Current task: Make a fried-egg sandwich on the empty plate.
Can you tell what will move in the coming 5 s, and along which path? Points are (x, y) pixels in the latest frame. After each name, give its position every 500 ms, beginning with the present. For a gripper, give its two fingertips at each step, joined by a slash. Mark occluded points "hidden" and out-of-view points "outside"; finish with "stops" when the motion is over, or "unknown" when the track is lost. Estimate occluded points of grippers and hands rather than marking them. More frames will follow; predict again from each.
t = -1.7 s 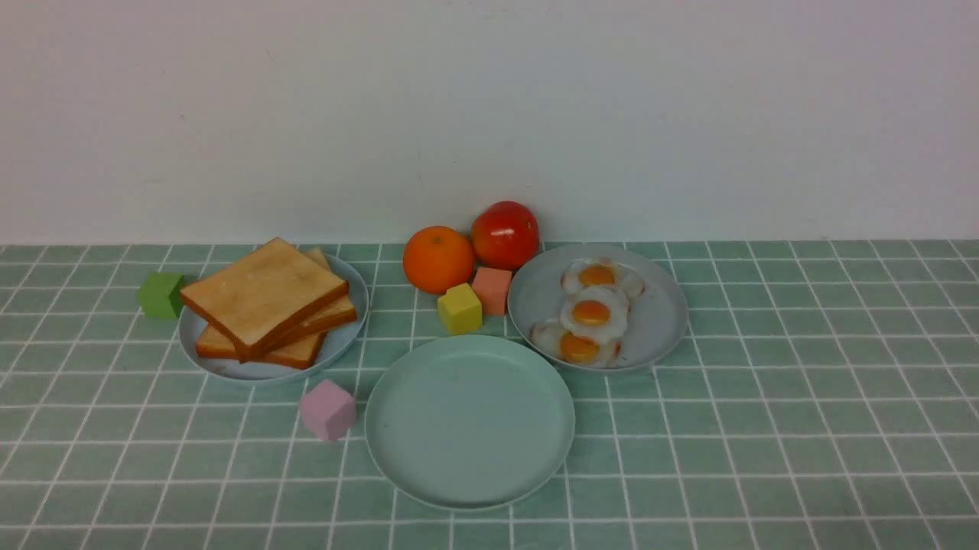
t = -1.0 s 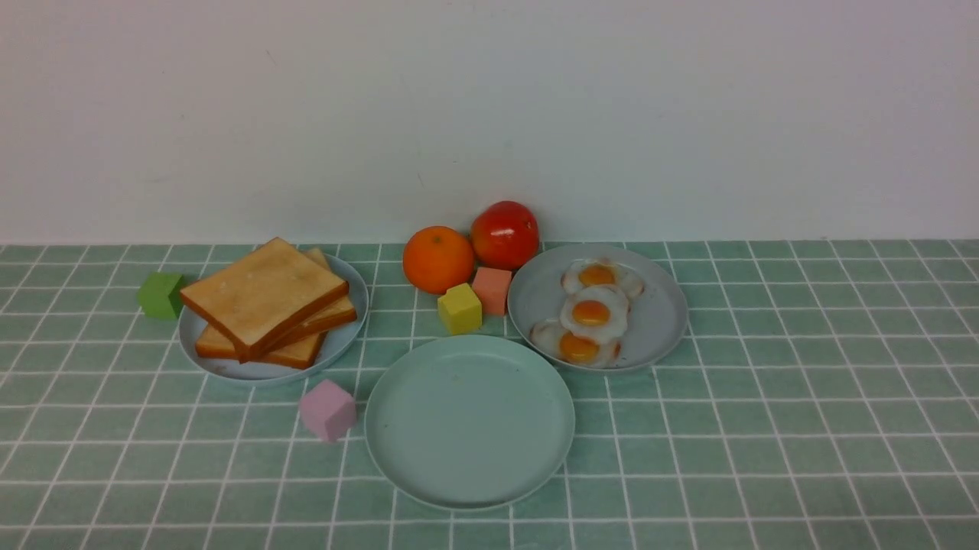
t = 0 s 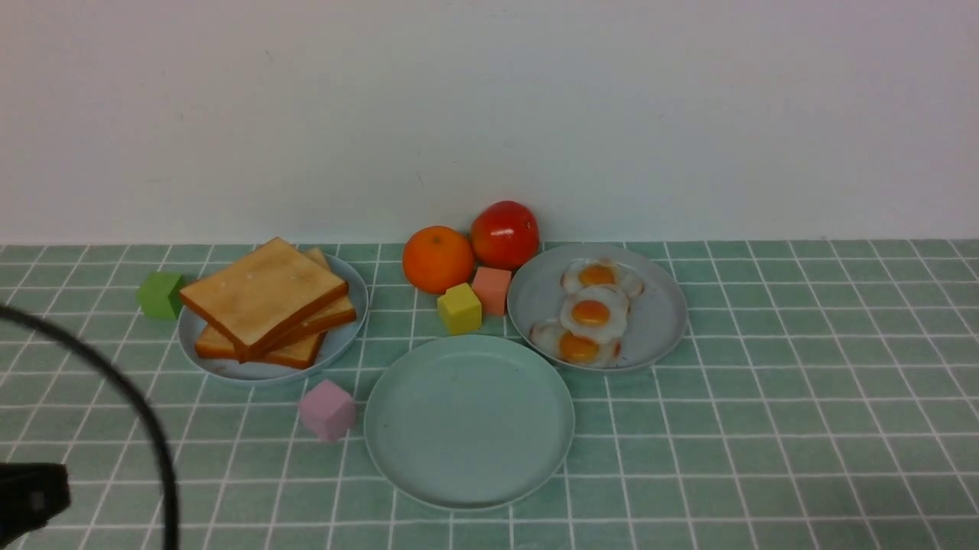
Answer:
toast slice: (265, 293) (263, 295) (262, 296) (260, 298) (261, 289) (344, 283) (460, 394) (472, 426) stops
robot's left gripper: (44, 487)/(44, 487) (226, 374)/(226, 374) (274, 303)/(278, 304) (266, 309)/(303, 333) (279, 324)/(282, 326) (336, 283)/(339, 285) (455, 431)/(457, 436) (457, 441)/(462, 456) (458, 365)/(505, 412) (230, 339)/(230, 339) (202, 333)/(202, 334)
robot's right gripper: outside outside (975, 444)/(977, 442) (977, 438)/outside (965, 460)/(968, 456) outside outside outside (943, 429)/(961, 420) (726, 345)/(757, 349) (625, 291)/(651, 305)

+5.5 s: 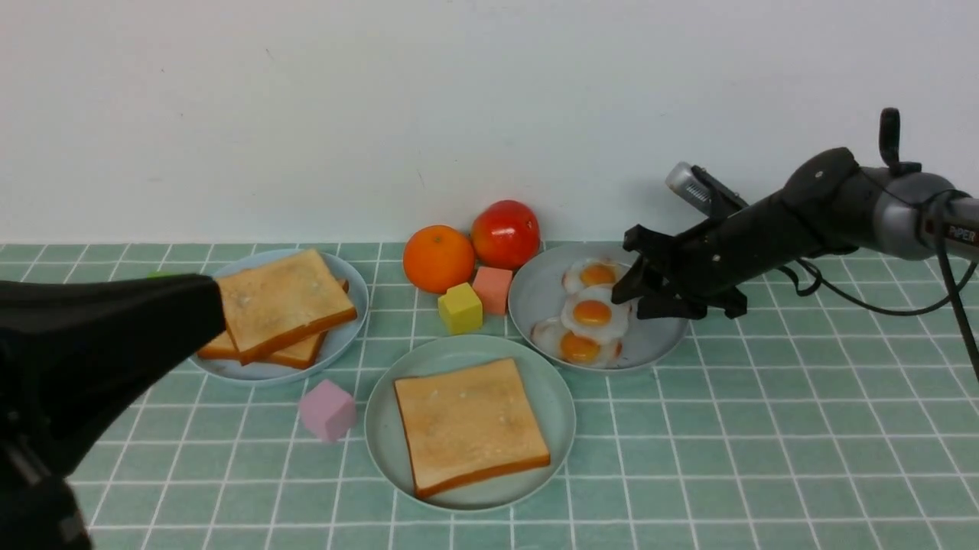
toast slice: (281, 304) (281, 304) (281, 304) (281, 304) (281, 304) (281, 304) (281, 304) (281, 304) (312, 301) (345, 299) (396, 325)
fried egg: (593, 313) (593, 313) (602, 286) (520, 341) (463, 407) (463, 435) stops
robot's left gripper: (213, 303)/(213, 303) (235, 310)/(235, 310) (235, 312)/(236, 312) (219, 359)/(219, 359) (213, 383)/(214, 384) (209, 394)/(211, 396) (304, 417)/(304, 417) (285, 305)/(285, 305) (270, 320)/(299, 347) (280, 330)/(282, 332) (410, 392)/(412, 396)
robot's right gripper: (615, 295)/(639, 309) (606, 291)/(629, 307) (616, 288)/(623, 293) (560, 254)/(568, 259) (470, 379)/(480, 382) (482, 366)/(527, 375) (735, 229)/(738, 228) (865, 341)/(867, 339) (881, 345)/(884, 343) (866, 371)/(869, 369) (930, 350)/(935, 347)

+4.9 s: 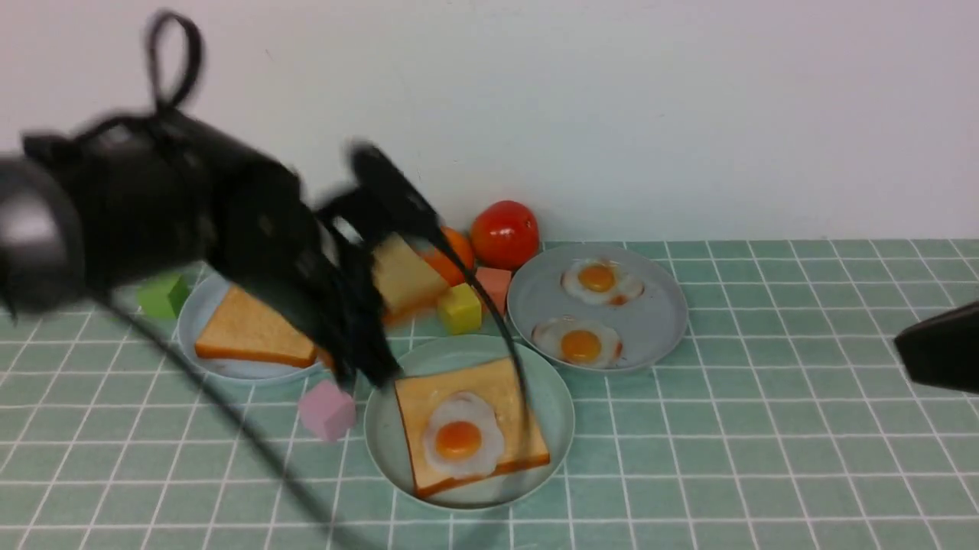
toast slice: (372, 296) (470, 410) stops
robot's left gripper: (366, 330)/(368, 334) (457, 446)/(458, 451) (459, 467)/(462, 476) (452, 421)/(477, 476) (429, 346)/(460, 377) (155, 517)/(155, 517) outside outside stops
robot's right gripper: (911, 355)/(915, 352) (949, 349)/(954, 345) (940, 358)/(946, 354) (935, 375)/(941, 371) (966, 393)/(973, 387) outside outside outside outside outside outside

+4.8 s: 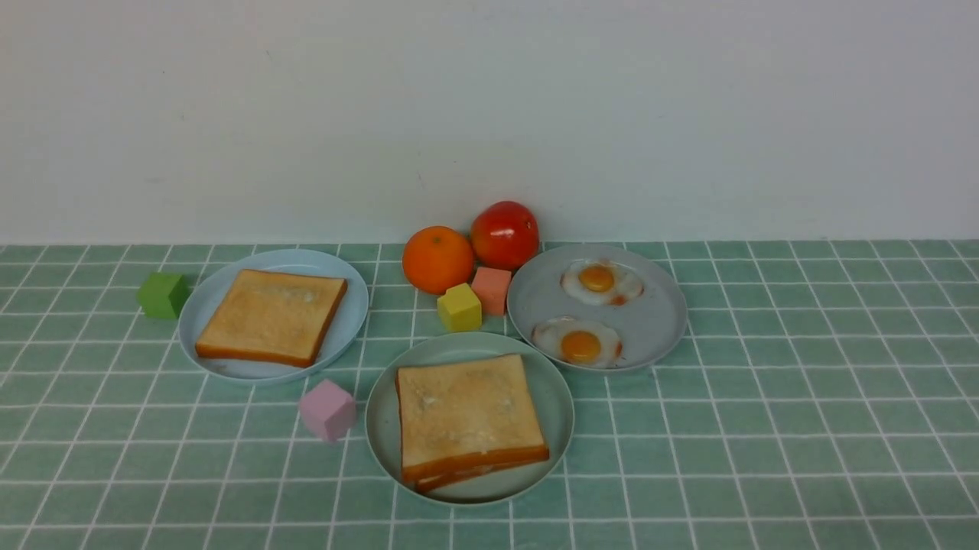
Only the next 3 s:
robot's left gripper: outside outside (57, 510)/(57, 510) outside stops

